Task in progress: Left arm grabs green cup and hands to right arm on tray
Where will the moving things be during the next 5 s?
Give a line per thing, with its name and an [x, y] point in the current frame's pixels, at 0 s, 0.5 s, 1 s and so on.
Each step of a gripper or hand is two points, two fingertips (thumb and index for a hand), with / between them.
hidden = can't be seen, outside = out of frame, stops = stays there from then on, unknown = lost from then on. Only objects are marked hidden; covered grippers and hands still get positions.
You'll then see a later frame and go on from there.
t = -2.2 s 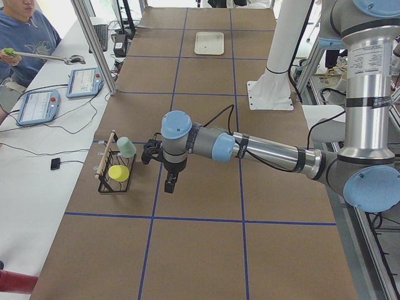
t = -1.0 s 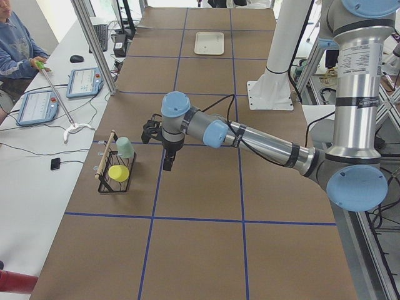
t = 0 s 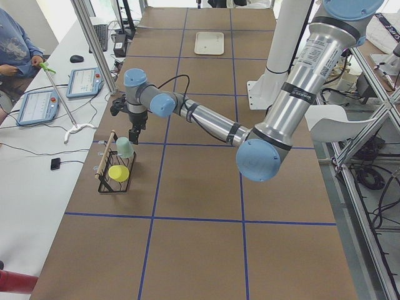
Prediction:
pale green cup: [124, 147] [125, 147] [126, 148] [124, 144] [122, 140] [128, 129] [150, 103] [172, 78] hidden hidden hidden
human hand (person's right) on the left: [17, 67]/[21, 72] [12, 67]/[15, 71] [10, 76]/[13, 82] outside outside outside outside outside outside outside outside
human hand (person's left) on the right: [39, 59]/[41, 65] [35, 52]/[35, 60] [32, 50]/[32, 58] [31, 50]/[31, 58] [30, 50]/[31, 59] [30, 50]/[30, 59] [29, 50]/[30, 58] [29, 49]/[30, 58] [29, 49]/[29, 58] [25, 48]/[24, 55] [17, 44]/[14, 48]
robot's left gripper: [136, 143]/[143, 130] [125, 143]/[132, 130] [121, 149]/[128, 136] [122, 152]/[129, 139] [121, 147]/[126, 138] [119, 138]/[123, 128] [135, 113]/[138, 103] [175, 77]/[174, 67] [200, 53]/[196, 41] [203, 40]/[198, 28] [204, 32]/[198, 20]
robot's right gripper: [200, 8]/[198, 3] [200, 9]/[199, 4] [200, 9]/[199, 4] [201, 9]/[199, 4] [201, 9]/[199, 4] [200, 9]/[199, 3] [196, 8]/[195, 3] [191, 17]/[191, 14] [196, 19]/[197, 22] [197, 17]/[200, 25] [202, 13]/[206, 24]

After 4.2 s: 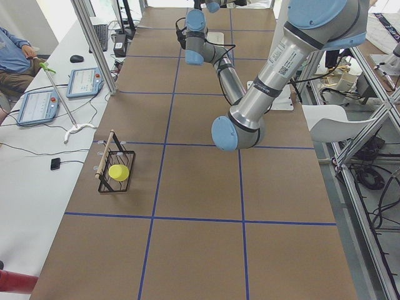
pale green cup: hidden hidden hidden [204, 16] [207, 13] [209, 11] [210, 10] stops
human hand (person's left) on the right: [29, 49]/[29, 58] [21, 46]/[19, 51] [13, 42]/[9, 44] [7, 40]/[2, 40] stops
robot's left gripper: [203, 47]/[199, 35] [203, 35]/[197, 23] [205, 29]/[199, 17] [206, 25]/[200, 13] [209, 22]/[202, 11] [212, 20]/[205, 8] stops
robot's right gripper: [197, 18]/[198, 24] [199, 15]/[203, 24] [204, 13]/[208, 25] [206, 13]/[211, 27] [207, 13]/[211, 28] [207, 12]/[211, 27] [208, 11]/[212, 26] [210, 11]/[214, 25] [212, 9]/[215, 22] [214, 12]/[216, 19] [215, 14]/[215, 16]

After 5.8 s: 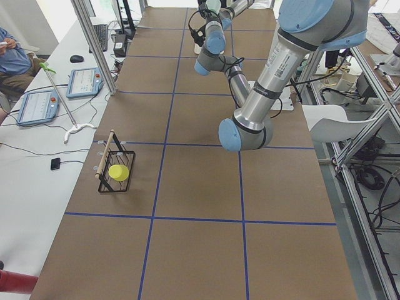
pale green cup: [213, 7] [208, 15] [202, 18] [198, 16] [201, 21] [205, 27] [209, 33] [211, 34] [213, 36] stops
human hand (person's left) on the right: [9, 41]/[4, 41] [9, 42]/[4, 42] [9, 42]/[4, 42] [9, 42]/[4, 42] [9, 42]/[4, 42] [10, 43]/[5, 43] [10, 43]/[5, 43] [10, 43]/[5, 44] [10, 44]/[6, 45] [11, 44]/[7, 47] [12, 45]/[9, 50]
robot's left gripper: [214, 24]/[205, 9] [200, 39]/[192, 23] [184, 54]/[178, 35] [173, 71]/[168, 51] [168, 84]/[164, 65] [165, 93]/[162, 75] [165, 97]/[163, 78] [167, 99]/[165, 80] [168, 99]/[165, 80] [168, 98]/[166, 79] [167, 113]/[168, 95]
robot's right gripper: [216, 14]/[216, 15] [211, 21]/[211, 22] [204, 19]/[204, 20] [201, 16]/[201, 16] [195, 18]/[196, 18] [204, 26]/[204, 26] [210, 30]/[210, 30] [213, 32]/[213, 32] [214, 33]/[214, 32] [212, 28]/[211, 24] [209, 18]/[208, 14]

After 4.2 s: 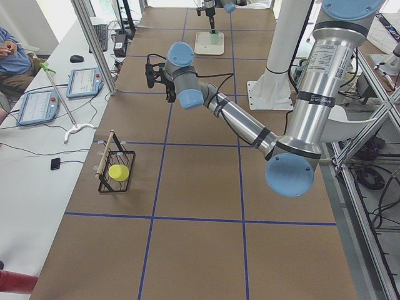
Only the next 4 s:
human hand (person's right) on the left: [7, 48]/[11, 51] outside outside outside [5, 78]/[8, 82] [7, 75]/[11, 79] [8, 74]/[13, 77] [11, 70]/[16, 75] [15, 66]/[20, 71]
human hand (person's left) on the right: [10, 44]/[6, 46] [11, 45]/[8, 49] [12, 46]/[11, 52] [11, 43]/[10, 49] [9, 39]/[6, 43] [10, 38]/[7, 42] [11, 40]/[8, 44] [11, 31]/[9, 30] [10, 18]/[10, 11]
robot's left gripper: [168, 98]/[165, 79] [168, 101]/[166, 83] [169, 133]/[172, 114] [187, 180]/[192, 161] [202, 206]/[205, 185] [199, 213]/[200, 190] [199, 214]/[200, 191] [197, 209]/[199, 186] [190, 204]/[191, 182]
robot's right gripper: [213, 32]/[213, 29] [210, 23]/[210, 20] [207, 13]/[207, 10] [206, 6]/[206, 3] [207, 4]/outside [205, 6]/[204, 2] [202, 5]/outside stops

